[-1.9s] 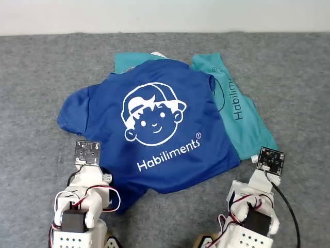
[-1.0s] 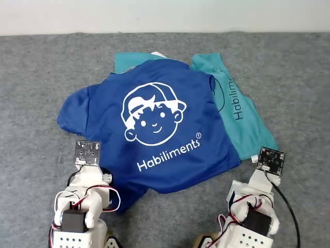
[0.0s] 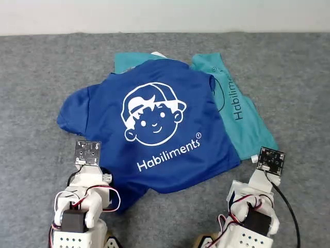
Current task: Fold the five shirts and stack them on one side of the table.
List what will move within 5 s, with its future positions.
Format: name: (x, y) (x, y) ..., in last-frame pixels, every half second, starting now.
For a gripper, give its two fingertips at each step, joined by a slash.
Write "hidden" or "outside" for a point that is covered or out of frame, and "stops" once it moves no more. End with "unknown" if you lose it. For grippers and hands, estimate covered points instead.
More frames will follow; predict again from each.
dark blue T-shirt: (151, 129) (151, 129) (151, 129) (151, 129) (151, 129) (151, 129) (151, 129) (150, 128) (136, 116) (119, 106) (109, 101)
teal T-shirt: (197, 107) (197, 107) (197, 107) (197, 107) (197, 107) (197, 107) (197, 107) (196, 107) (183, 104) (173, 105) (168, 106)
left gripper: (102, 178)/(96, 177) (102, 178)/(96, 177) (101, 177)/(95, 175) (98, 162)/(92, 159) (104, 140)/(97, 132) (133, 139)/(120, 113) (156, 140)/(139, 112) (160, 134)/(151, 123) (137, 106)/(132, 101) outside outside

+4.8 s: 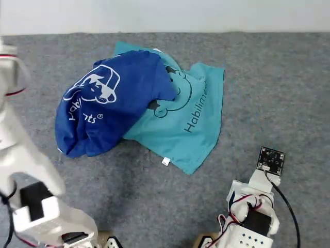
dark blue T-shirt: (109, 101) (109, 101) (109, 101) (108, 102) (101, 102) (55, 117) (1, 135) (7, 146) (11, 152) stops
teal T-shirt: (168, 106) (168, 106) (168, 106) (167, 106) (158, 103) (101, 110) (32, 120) (38, 129) (41, 134) stops
left gripper: outside (105, 98)/(76, 82) (137, 105)/(110, 87) (146, 118)/(135, 109) (125, 102)/(119, 97) outside outside outside outside (39, 152)/(24, 147) (51, 155)/(41, 150)

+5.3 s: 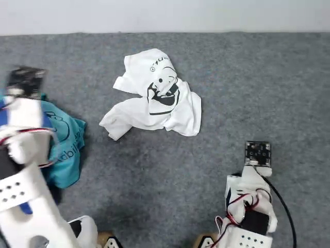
white T-shirt: (155, 97) (155, 97) (155, 97) (155, 97) (155, 97) (155, 101) (164, 108) (186, 122) (192, 124) (185, 127) (191, 125)
left gripper: (34, 157)/(25, 154) (8, 176)/(2, 175) (5, 185)/(1, 184) (4, 189)/(0, 187) (4, 189)/(0, 187) (4, 189)/(0, 187) (4, 189)/(0, 187) (4, 189)/(0, 187) (7, 178)/(2, 177) (5, 187)/(0, 186) (4, 190)/(0, 189)
right gripper: (239, 181)/(245, 182) (220, 162)/(226, 161) (194, 147)/(200, 140) (175, 136)/(185, 122) (168, 133)/(181, 117) (170, 134)/(176, 127) (192, 134)/(197, 130) (233, 139)/(238, 135) (243, 127)/(248, 123) (195, 121)/(200, 117) (229, 114)/(234, 110)

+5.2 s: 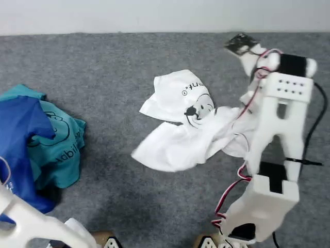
white T-shirt: (195, 125) (196, 128) (201, 132) (201, 132) (201, 132) (201, 132) (201, 132) (200, 131) (201, 130) (203, 131) (207, 133)
left gripper: (4, 190)/(0, 189) (4, 190)/(0, 189) (4, 190)/(0, 189) (5, 192)/(0, 190) (5, 194)/(0, 192) (5, 194)/(0, 192) (6, 194)/(0, 192) (6, 194)/(1, 192) (6, 194)/(1, 192) (23, 180)/(17, 177) (52, 156)/(44, 153)
right gripper: (253, 112)/(258, 107) (249, 130)/(258, 120) (238, 172)/(253, 151) (207, 171)/(219, 155) (158, 178)/(167, 160) (147, 181)/(154, 164) (146, 177)/(152, 165) (147, 167)/(151, 161) (151, 152)/(156, 147) (168, 154)/(172, 149) (193, 166)/(198, 161)

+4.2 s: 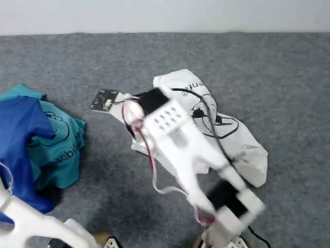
white T-shirt: (201, 130) (205, 132) (208, 134) (211, 136) (211, 136) (211, 136) (211, 137) (208, 139) (201, 143) (195, 146) (196, 147)
left gripper: (6, 194)/(1, 192) (35, 170)/(28, 167) (64, 147)/(55, 143) (93, 123)/(82, 118) (120, 115)/(109, 109) (148, 107)/(135, 101) (150, 105)/(141, 101) (141, 113)/(136, 111) (126, 135)/(121, 131) (114, 156)/(109, 150) (116, 174)/(106, 159)
right gripper: (153, 147)/(157, 142) (178, 159)/(183, 154) (203, 171)/(208, 166) (228, 183)/(233, 179) (228, 183)/(233, 179) (228, 183)/(233, 179) (228, 183)/(233, 179) (233, 181)/(238, 177) (246, 178)/(251, 174) (256, 175)/(261, 171) (256, 175)/(261, 171)

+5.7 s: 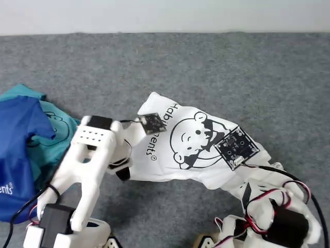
white T-shirt: (196, 148) (196, 148) (198, 146) (201, 141) (201, 135) (198, 131) (196, 130) (193, 131) (189, 133) (187, 122) (186, 115)
left gripper: (125, 181)/(114, 164) (125, 184)/(118, 168) (118, 166)/(114, 161) (97, 117)/(92, 114) (75, 84)/(70, 80) (57, 76)/(52, 70) (53, 72)/(48, 65) (70, 74)/(65, 68) (87, 76)/(83, 72) (99, 60)/(94, 56) (105, 49)/(100, 45)
right gripper: (256, 175)/(261, 171) (256, 175)/(261, 171) (263, 170)/(268, 166) (281, 138)/(289, 133) outside outside outside outside (264, 50)/(270, 44) (266, 38)/(272, 32) (268, 29)/(273, 23)

